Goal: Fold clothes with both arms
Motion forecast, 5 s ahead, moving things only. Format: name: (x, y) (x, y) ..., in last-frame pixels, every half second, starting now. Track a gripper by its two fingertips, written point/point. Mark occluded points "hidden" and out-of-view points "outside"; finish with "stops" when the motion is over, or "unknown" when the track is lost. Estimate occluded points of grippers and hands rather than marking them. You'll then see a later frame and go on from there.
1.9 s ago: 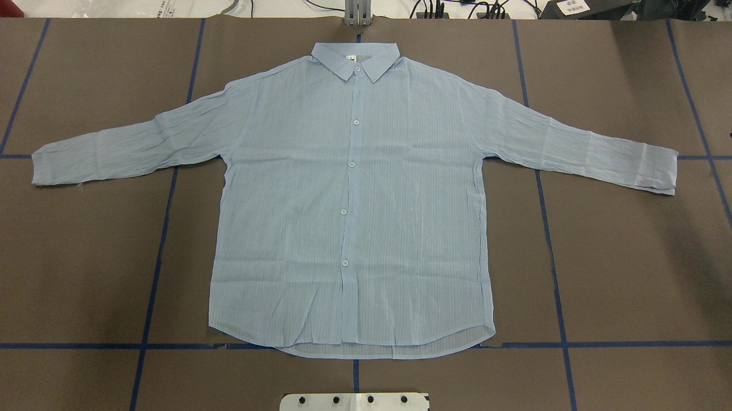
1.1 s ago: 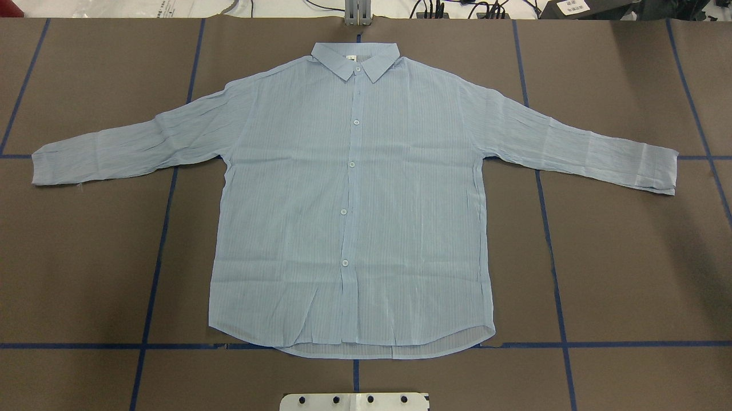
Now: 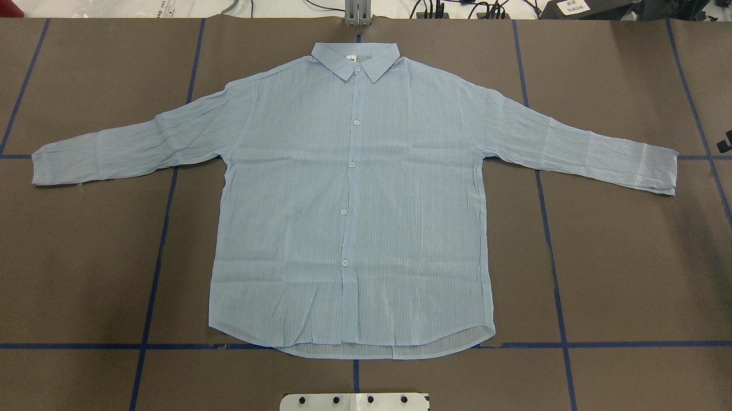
light blue shirt: (352, 195) (352, 195) (352, 195) (352, 195) (352, 195) (352, 195) (352, 195) (351, 195) (345, 196) (335, 198) (330, 200)
robot's right gripper: (720, 149)/outside (680, 152)/(717, 153) (658, 148)/(695, 147) (655, 148)/(688, 147) (658, 153)/(689, 152) (663, 156)/(682, 155) (665, 153)/(665, 154) (648, 132)/(648, 132) (556, 107)/(557, 108) (433, 85)/(433, 85) (326, 88)/(326, 88)

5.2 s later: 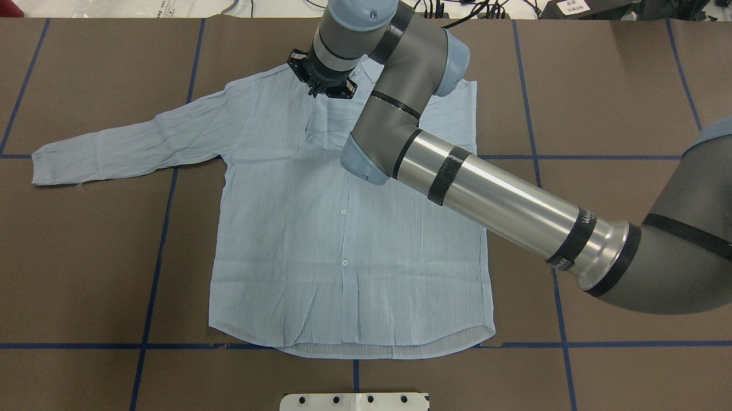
light blue shirt: (328, 201) (328, 201) (328, 201) (328, 201) (328, 201) (328, 201) (328, 201) (329, 201) (331, 201) (344, 203) (352, 205)
robot's left gripper: outside outside outside outside (18, 145)/(50, 151) (28, 152)/(54, 156) (29, 155)/(51, 159) (42, 157)/(43, 157) (67, 126)/(67, 126) (198, 116)/(199, 116) (341, 127)/(342, 127)
robot's right gripper: (313, 93)/(313, 93) (303, 95)/(310, 99) (283, 88)/(317, 107) (350, 108)/(390, 131) (419, 123)/(460, 143) (439, 126)/(480, 146) (442, 126)/(483, 146) (441, 125)/(483, 145) (456, 125)/(498, 145) (508, 129)/(552, 143) (543, 130)/(588, 140)

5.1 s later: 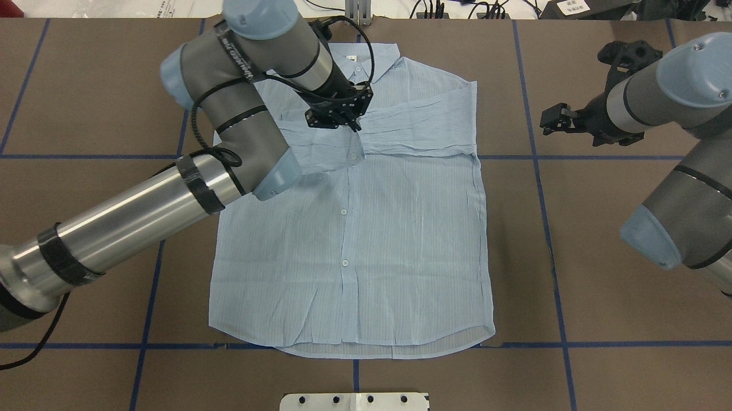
robot's left gripper: (354, 128)/(355, 128) (400, 137)/(400, 137) (411, 143)/(415, 142) (408, 147)/(434, 135) (354, 165)/(388, 150) (320, 163)/(353, 148) (314, 157)/(346, 141) (303, 157)/(336, 141) (300, 158)/(333, 142) (298, 159)/(331, 143) (293, 161)/(326, 145)
robot's right gripper: (546, 131)/(592, 141) (558, 133)/(604, 142) (562, 135)/(608, 144) (538, 165)/(583, 177) (480, 260)/(523, 278) (471, 317)/(511, 338) (481, 322)/(516, 341) (482, 326)/(511, 343) (483, 332)/(507, 345) (493, 337)/(494, 338) (485, 331)/(490, 334)

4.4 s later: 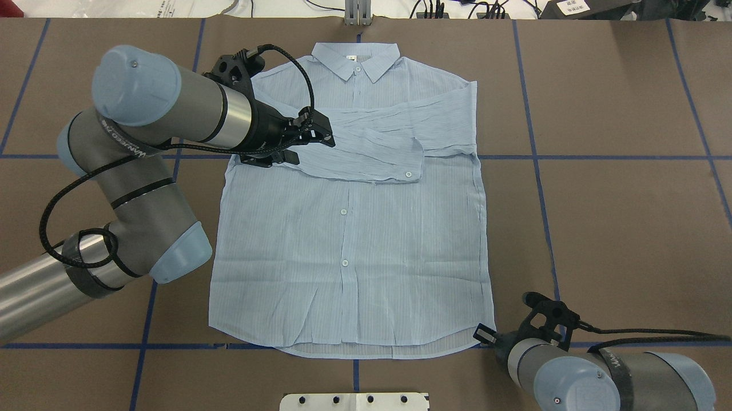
robot's left gripper: (299, 158)/(332, 142) (294, 161)/(326, 145) (292, 161)/(324, 145) (291, 161)/(323, 145) (291, 161)/(323, 145) (261, 191)/(292, 178) (212, 275)/(244, 265) (205, 323)/(236, 313) (215, 337)/(233, 329) (218, 337)/(219, 337) (206, 345)/(229, 336)
robot's right gripper: (492, 337)/(496, 339) (485, 332)/(489, 334) (483, 328)/(493, 334) (485, 326)/(500, 334) (490, 329)/(493, 330) (487, 326)/(487, 326) stops

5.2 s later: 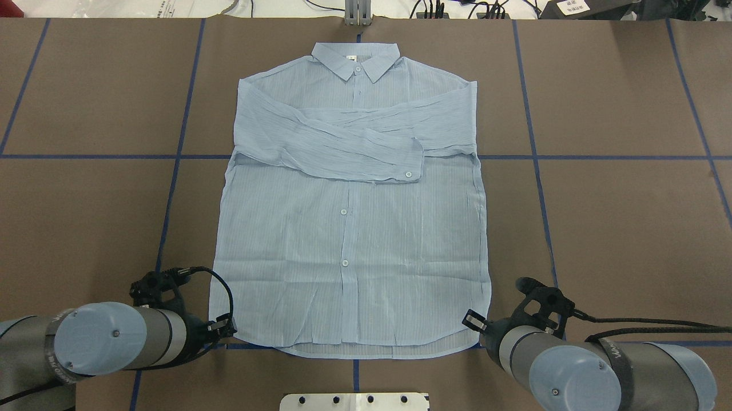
light blue shirt: (355, 205) (355, 205) (355, 205) (355, 205) (354, 210) (353, 218) (353, 222) (352, 176) (355, 149) (354, 142) (352, 140)
robot's left gripper: (203, 341)/(231, 330) (203, 324)/(227, 316) (206, 324)/(227, 317) (220, 320)/(221, 320) (214, 322)/(214, 322) (201, 338)/(201, 338) (208, 314)/(208, 314) (213, 177)/(213, 176) (200, 102)/(200, 102) (222, 78)/(222, 78) (233, 66)/(233, 66)
robot's right gripper: (482, 324)/(482, 324) (483, 324)/(483, 324) (483, 325)/(483, 325) (483, 325)/(483, 325) (482, 327)/(482, 327) (493, 352)/(493, 352) (491, 326)/(491, 326) (493, 208)/(493, 208) (518, 119)/(518, 119) (496, 89)/(496, 89) (485, 90)/(485, 90)

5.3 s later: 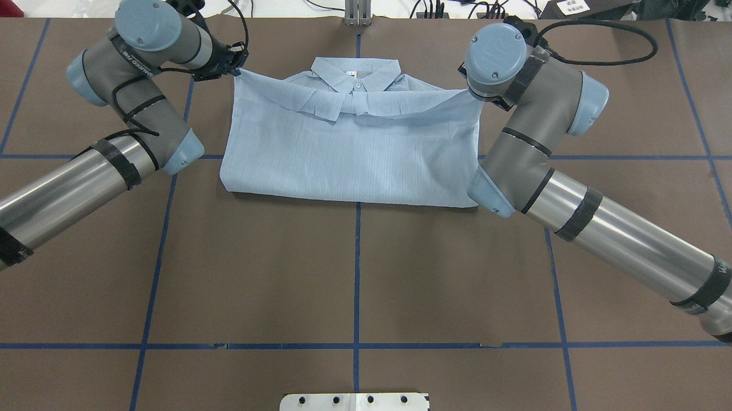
light blue shirt: (351, 138) (351, 138) (351, 138) (351, 138) (351, 138) (351, 139) (353, 148) (386, 215) (400, 256) (402, 261) (403, 261)
robot's left gripper: (237, 72)/(238, 72) (233, 79)/(242, 75) (223, 82)/(235, 77) (222, 83)/(234, 78) (222, 83)/(234, 78) (224, 82)/(235, 77) (237, 114)/(249, 108) (247, 156)/(260, 149) (248, 195)/(264, 186) (256, 224)/(276, 212) (262, 238)/(279, 227)
robot's right gripper: (485, 93)/(485, 93) (469, 83)/(484, 96) (464, 126)/(494, 155) (468, 173)/(497, 201) (468, 178)/(495, 203) (474, 191)/(476, 192) (475, 221)/(475, 222) (467, 332)/(467, 332) outside outside (446, 375)/(491, 406)

